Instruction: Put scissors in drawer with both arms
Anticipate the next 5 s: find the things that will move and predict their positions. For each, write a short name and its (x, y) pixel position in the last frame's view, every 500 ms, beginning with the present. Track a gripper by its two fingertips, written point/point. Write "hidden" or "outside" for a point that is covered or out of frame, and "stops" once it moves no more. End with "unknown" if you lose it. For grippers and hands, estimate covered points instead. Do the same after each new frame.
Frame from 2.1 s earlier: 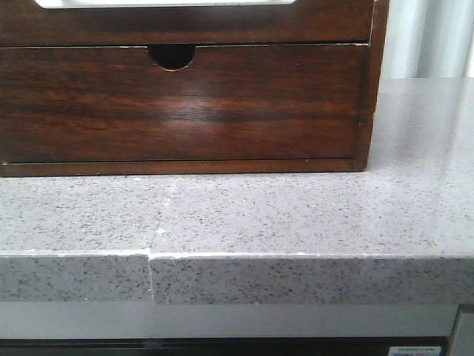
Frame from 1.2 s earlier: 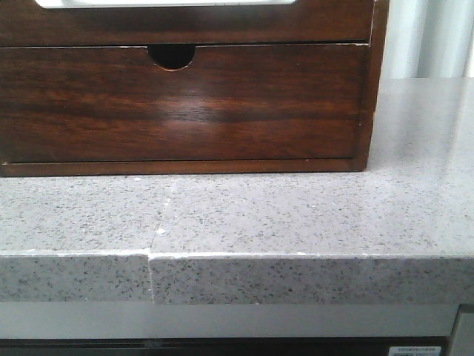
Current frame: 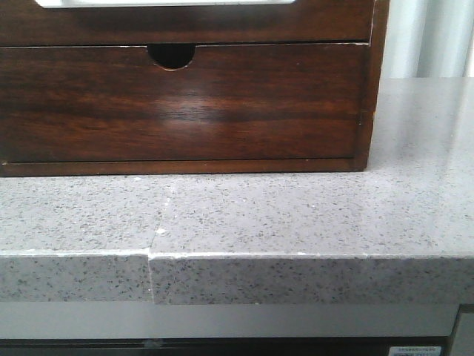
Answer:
left gripper: outside outside outside outside outside (24, 9)/(19, 1) (58, 31)/(53, 22) (68, 26)/(62, 17) (74, 14)/(67, 6) (82, 11)/(74, 3) (77, 7)/(71, 1)

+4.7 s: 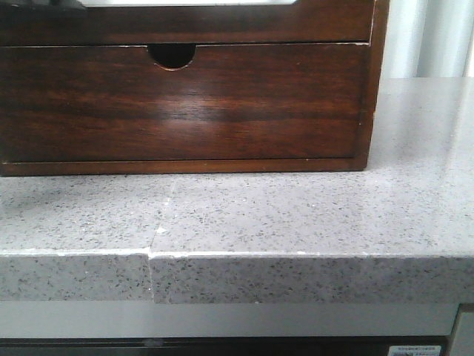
wooden drawer with white handle: (178, 16) (183, 16) (200, 25) (209, 29) (214, 26) (215, 31) stops
left gripper: (85, 10)/(77, 1) (72, 5)/(67, 0) outside outside outside outside outside outside outside outside outside

